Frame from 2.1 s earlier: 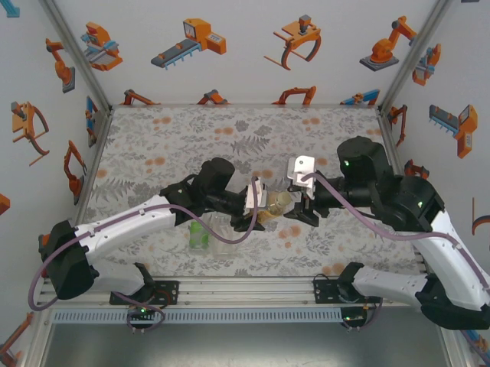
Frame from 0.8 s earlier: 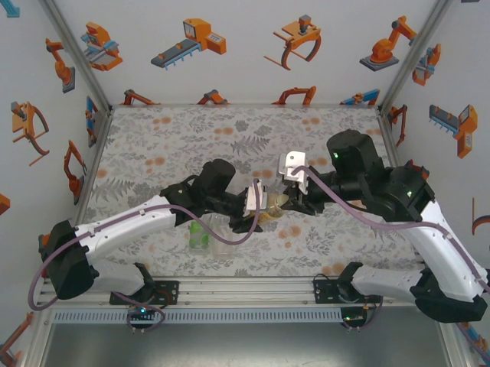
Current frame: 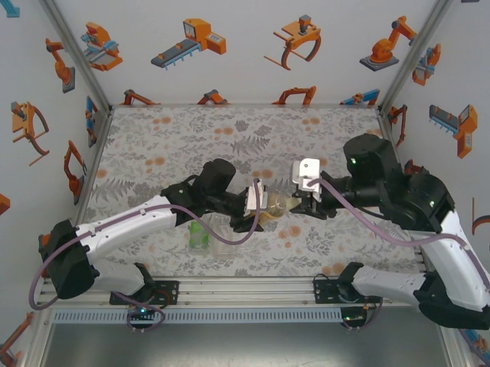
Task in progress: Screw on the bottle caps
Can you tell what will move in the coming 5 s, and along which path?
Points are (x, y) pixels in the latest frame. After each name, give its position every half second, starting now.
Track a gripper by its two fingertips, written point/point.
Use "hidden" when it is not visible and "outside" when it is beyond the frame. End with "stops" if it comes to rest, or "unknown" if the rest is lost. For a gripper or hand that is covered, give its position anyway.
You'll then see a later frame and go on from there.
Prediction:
pale yellow cap: (292, 203) (284, 203) stops
robot's right gripper: (283, 205)/(284, 192) (276, 205)/(277, 193) (275, 204)/(275, 192) (274, 204)/(274, 192) (274, 201)/(274, 190) (273, 205)/(272, 194) (272, 207)/(272, 195) (271, 195)/(278, 190) (281, 187)/(290, 191) (277, 173)/(295, 169) (278, 213)/(280, 190)

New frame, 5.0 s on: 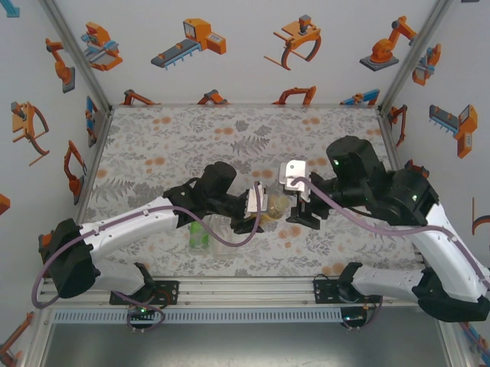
robot's right gripper: (278, 213)/(280, 190) (273, 210)/(272, 196) (269, 193)/(275, 185) (283, 183)/(291, 187) (274, 189)/(286, 175) (277, 215)/(276, 194) (274, 214)/(272, 200) (269, 202)/(273, 194) (282, 185)/(290, 189) (273, 184)/(286, 173) (276, 213)/(275, 192)

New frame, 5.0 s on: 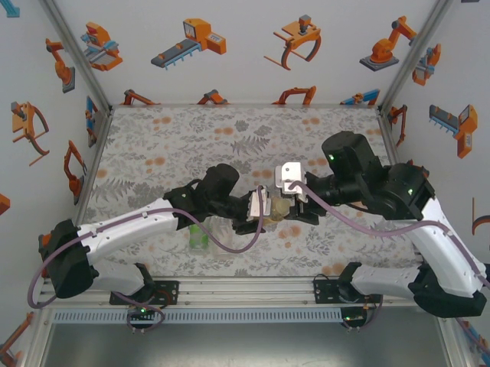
yellow drink bottle: (270, 213) (270, 214) (268, 212) (267, 209) (266, 208) (268, 213) (266, 219) (264, 219) (260, 213) (263, 211) (264, 213)
robot's left gripper: (275, 213)/(273, 230) (274, 215)/(272, 231) (273, 213)/(271, 229) (267, 208)/(268, 224) (271, 206)/(271, 223) (271, 214)/(269, 231) (271, 220)/(268, 237) (269, 221)/(267, 238) (260, 211)/(262, 227) (264, 207)/(266, 224) (270, 213)/(269, 230)
robot's right gripper: (276, 213)/(276, 192) (274, 214)/(273, 199) (272, 201)/(275, 190) (283, 182)/(291, 186) (274, 180)/(287, 175) (280, 218)/(278, 197) (273, 221)/(270, 201) (269, 214)/(269, 203) (274, 185)/(282, 187) (275, 178)/(288, 182) (273, 200)/(281, 181)

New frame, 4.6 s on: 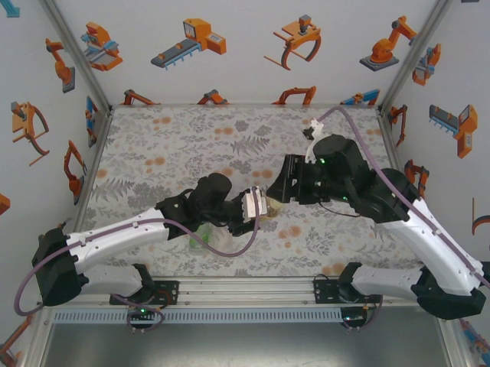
yellow drink bottle: (263, 211) (264, 214) (266, 216) (266, 219) (266, 218) (266, 213) (268, 204) (272, 175) (276, 147) stops
pale yellow cap: (275, 202) (276, 205) (278, 209) (280, 212) (280, 212) (279, 207) (281, 193) (283, 158) (282, 128) stops
robot's left gripper: (267, 209)/(268, 225) (270, 215)/(269, 232) (272, 219)/(270, 236) (272, 219)/(270, 236) (272, 219)/(270, 236) (269, 214)/(269, 230) (268, 201)/(270, 225) (237, 175)/(250, 199) (210, 174)/(230, 189) (209, 176)/(229, 189) (213, 178)/(231, 190)
robot's right gripper: (272, 175)/(288, 177) (272, 209)/(277, 187) (268, 214)/(268, 199) (271, 216)/(271, 200) (270, 208)/(272, 197) (282, 190)/(290, 192) (282, 181)/(291, 184) (284, 142)/(293, 144) (280, 112)/(289, 112) stops

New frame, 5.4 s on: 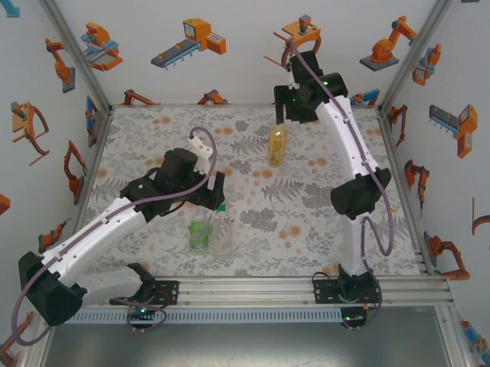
clear bottle with dark green label: (222, 229) (222, 229) (222, 229) (223, 229) (226, 224) (231, 211) (236, 198) (236, 190) (235, 182) (235, 174) (245, 168)
robot's left gripper: (206, 176)/(226, 184) (207, 192)/(227, 194) (212, 209)/(231, 206) (214, 219)/(231, 216) (221, 213)/(236, 212) (227, 189)/(245, 189) (229, 199)/(247, 200) (228, 206)/(244, 207) (229, 204)/(244, 205) (232, 180)/(246, 182) (239, 184)/(250, 190)
robot's right gripper: (279, 109)/(298, 108) (289, 121)/(313, 121) (300, 137)/(323, 138) (298, 140)/(321, 142) (299, 143)/(322, 144) (301, 144)/(324, 145) (301, 144)/(324, 145) (301, 146)/(323, 147) (300, 148)/(321, 149) (297, 160)/(313, 161) (286, 176)/(298, 177)

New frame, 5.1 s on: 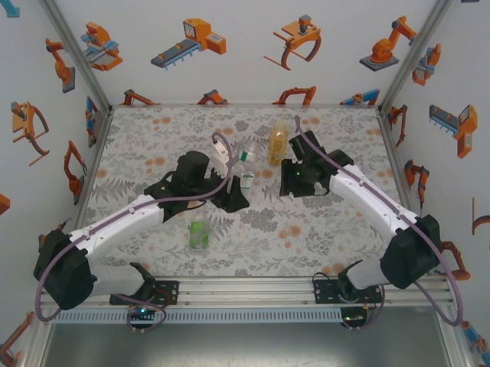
clear bottle with dark green label: (247, 167) (238, 183) (237, 185) (237, 185) (238, 185) (237, 185) (236, 185) (235, 187) (236, 193) (237, 198) (237, 200)
clear cap: (279, 206) (279, 206) (279, 206) (279, 206) (279, 206) (279, 206) (278, 203) (277, 197) (277, 187) (273, 183) (265, 188)
robot's left gripper: (242, 184)/(251, 191) (237, 190)/(244, 202) (234, 191)/(242, 203) (234, 191)/(242, 203) (237, 192)/(244, 204) (236, 192)/(244, 204) (233, 189)/(241, 201) (232, 193)/(240, 205) (232, 193)/(239, 208) (229, 199)/(234, 217) (228, 198)/(232, 216)
robot's right gripper: (282, 181)/(294, 182) (275, 189)/(288, 191) (273, 190)/(287, 191) (271, 194)/(286, 194) (271, 195)/(285, 196) (272, 196)/(285, 196) (274, 196)/(284, 196) (273, 189)/(283, 189) (270, 168)/(280, 164) (270, 174)/(277, 165) (257, 187)/(259, 174)

